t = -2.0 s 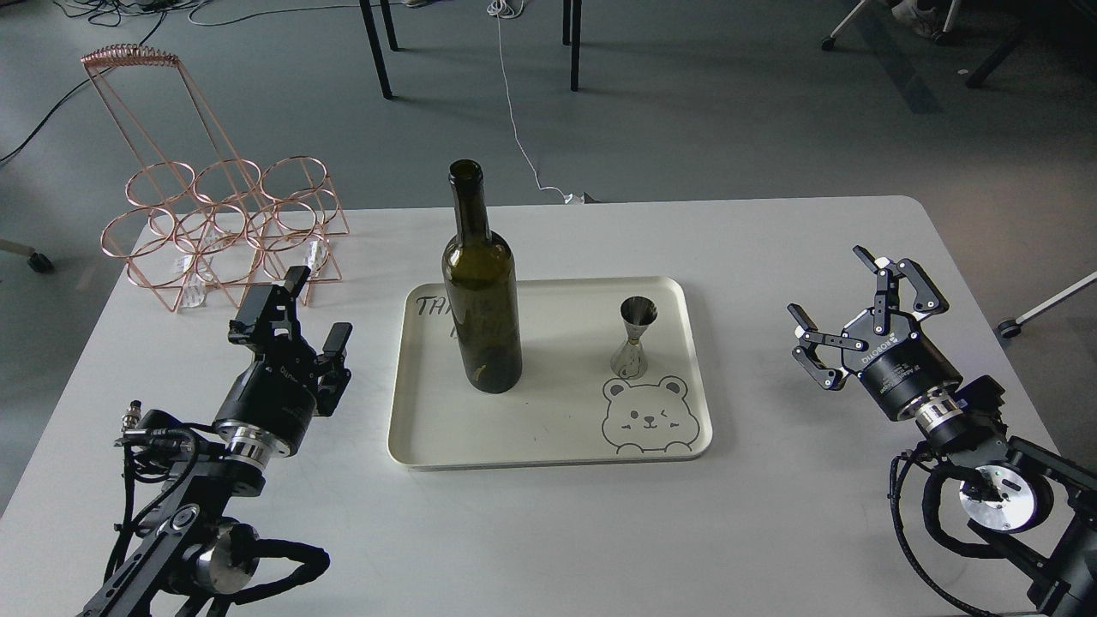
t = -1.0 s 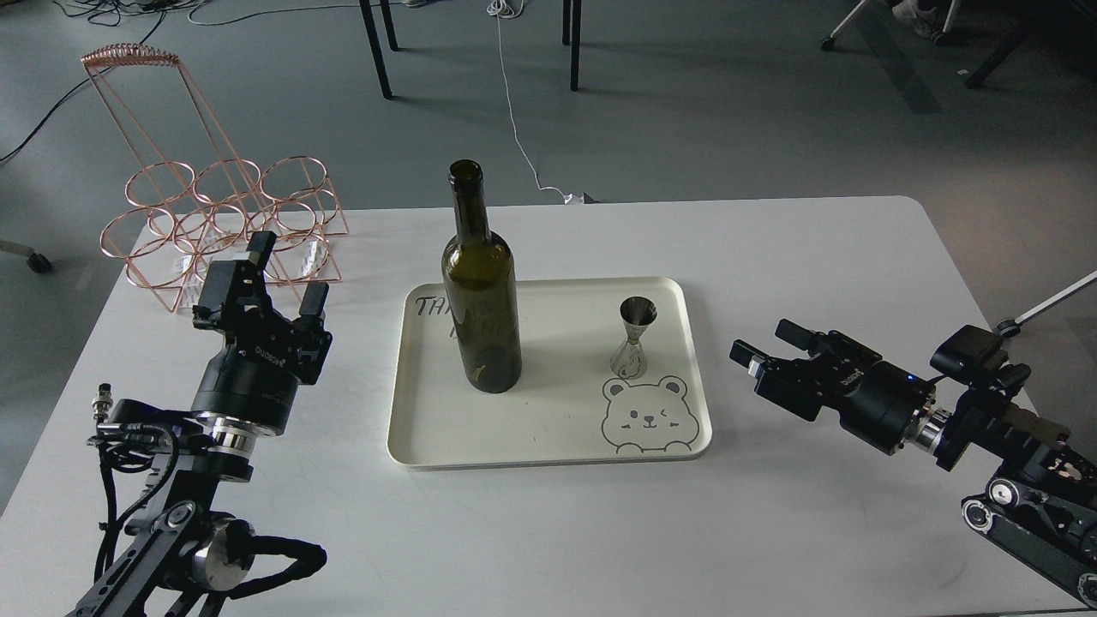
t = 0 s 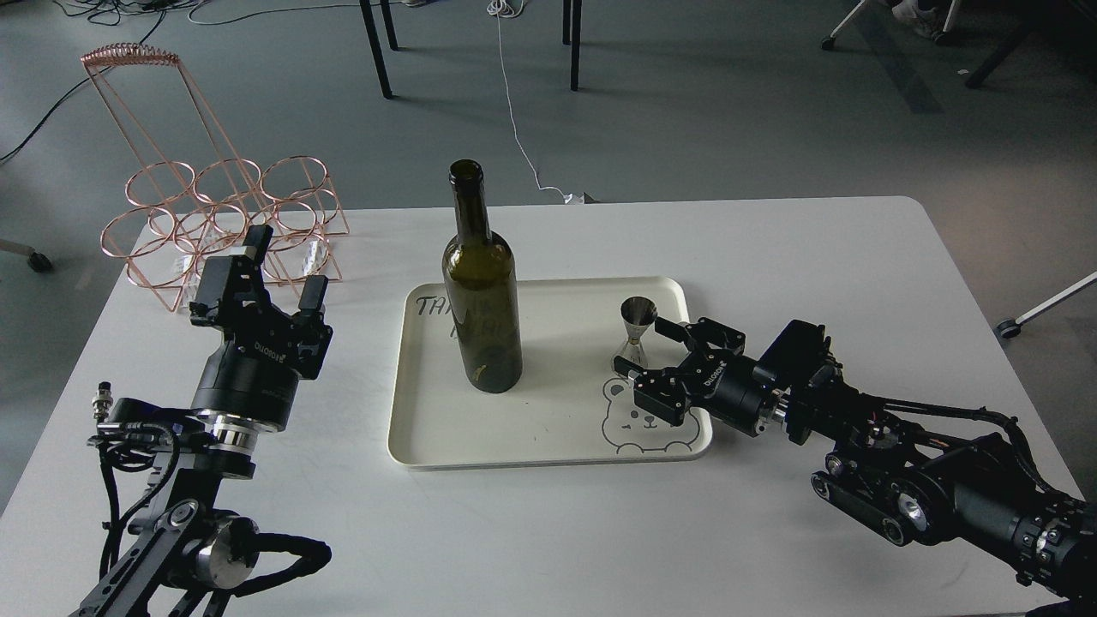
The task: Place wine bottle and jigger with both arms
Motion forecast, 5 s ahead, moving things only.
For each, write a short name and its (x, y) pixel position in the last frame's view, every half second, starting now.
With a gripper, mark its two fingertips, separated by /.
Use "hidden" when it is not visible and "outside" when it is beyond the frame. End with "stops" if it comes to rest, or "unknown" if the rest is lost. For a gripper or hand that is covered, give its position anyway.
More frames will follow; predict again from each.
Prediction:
steel jigger: (634, 338) (633, 338) (633, 331) (812, 283) (863, 311) (857, 322) (857, 322) (857, 322) hidden hidden (857, 322)
robot's left gripper: (267, 230)/(323, 275) (270, 232)/(327, 277) (270, 231)/(327, 276) (274, 231)/(330, 276) (280, 233)/(335, 278) (281, 233)/(336, 278) (283, 230)/(338, 275) (284, 229)/(340, 274) (239, 200)/(300, 245) (258, 181)/(295, 223) (412, 265)/(378, 245)
robot's right gripper: (617, 361)/(650, 330) (607, 339)/(618, 329) (612, 317)/(617, 313) (790, 256)/(797, 254) (845, 295)/(855, 293) (832, 307)/(864, 300) (852, 329)/(908, 316) (862, 343)/(911, 336) (828, 184)/(817, 242) (794, 205)/(751, 269) (799, 219)/(761, 283)

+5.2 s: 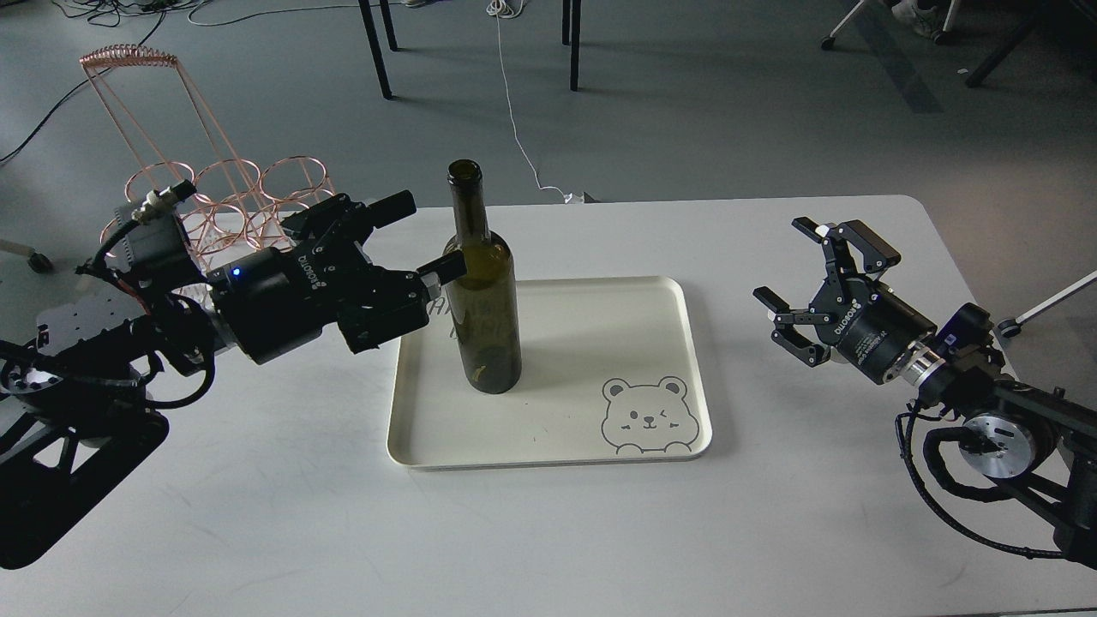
dark green wine bottle: (483, 290) (483, 290) (483, 290) (483, 290) (485, 290) (483, 264) (382, 166) (286, 96) (249, 106) (251, 115) (242, 120)
robot's left gripper: (461, 271)/(416, 220) (482, 246)/(436, 190) (516, 232)/(471, 178) (531, 220)/(488, 172) (534, 209)/(518, 191) (537, 168)/(532, 163) outside outside outside outside outside

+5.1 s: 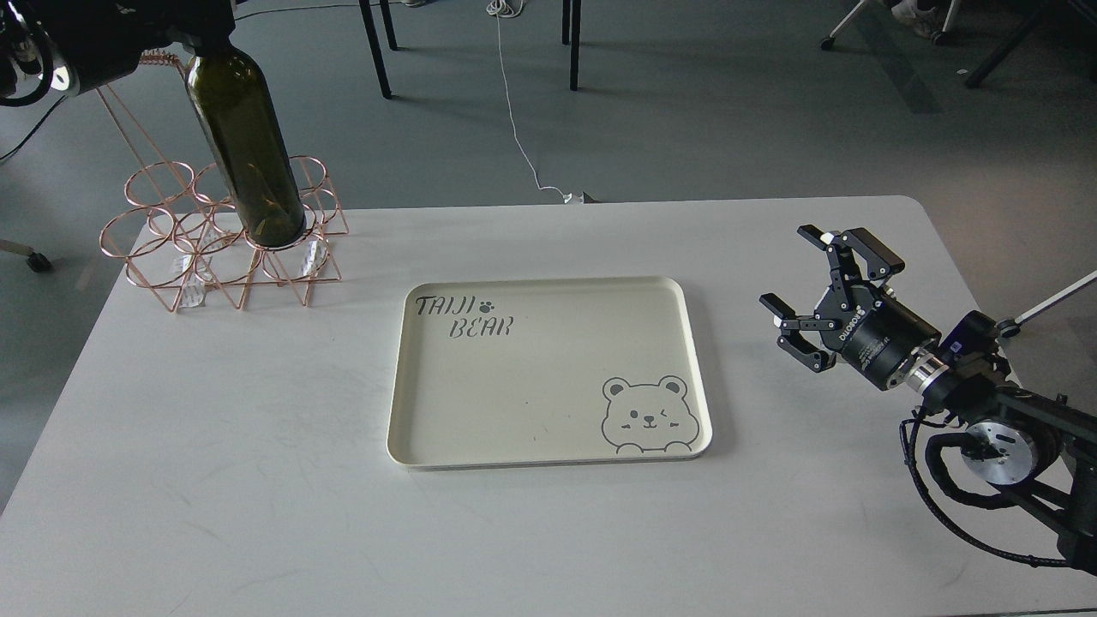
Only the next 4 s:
dark green wine bottle: (240, 122) (243, 130) (253, 155) (260, 173) (267, 187) stops
robot's left gripper: outside outside (253, 30)/(242, 26) (261, 65)/(247, 61) (268, 82)/(250, 77) (282, 93)/(226, 76) outside outside (398, 119)/(432, 175)
robot's right gripper: (805, 230)/(768, 293) (805, 228)/(768, 292) (806, 229)/(768, 292) (805, 230)/(768, 292) (805, 232)/(769, 294) (805, 234)/(768, 297) (807, 231)/(770, 294) (796, 217)/(755, 278) (784, 237)/(743, 297)

